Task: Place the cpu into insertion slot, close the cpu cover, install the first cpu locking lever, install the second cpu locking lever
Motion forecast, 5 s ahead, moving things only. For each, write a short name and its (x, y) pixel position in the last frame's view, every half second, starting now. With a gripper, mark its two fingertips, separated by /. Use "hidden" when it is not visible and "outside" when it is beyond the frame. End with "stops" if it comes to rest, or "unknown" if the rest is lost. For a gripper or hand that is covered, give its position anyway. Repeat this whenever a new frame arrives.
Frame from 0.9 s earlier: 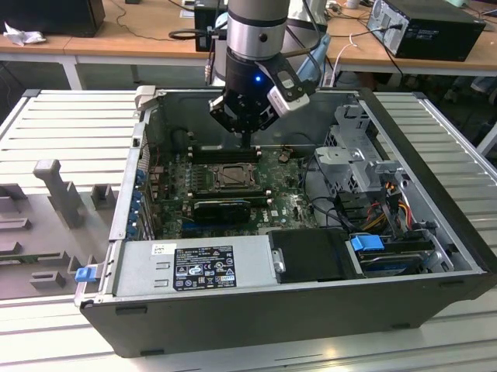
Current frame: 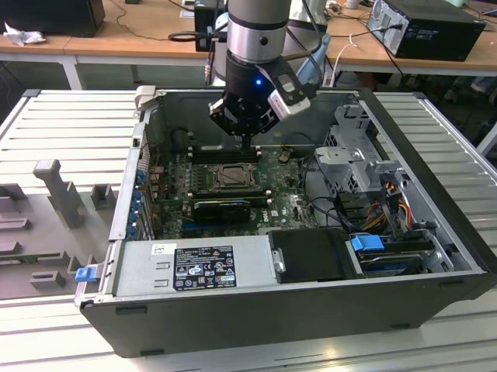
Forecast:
gripper: (245, 152)/(245, 152) (245, 156)/(245, 156) (246, 163)/(246, 163) (245, 166)/(245, 166) (245, 170)/(244, 170) (243, 173)/(243, 173) (240, 176)/(240, 176) (239, 180)/(239, 180) (238, 178)/(238, 178) (235, 179)/(234, 179) (224, 184)/(224, 184)

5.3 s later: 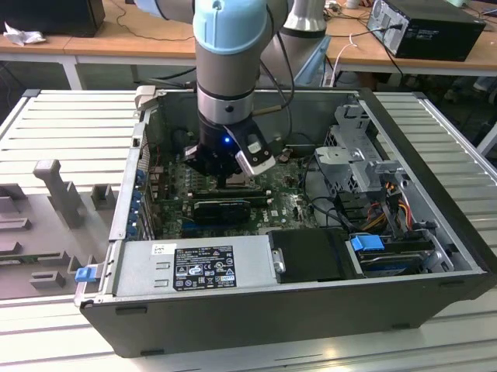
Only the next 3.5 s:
gripper: (222, 187)/(222, 187) (219, 187)/(219, 187) (218, 190)/(218, 191) (216, 193)/(216, 193) (215, 192)/(215, 192) (212, 191)/(212, 191) stops

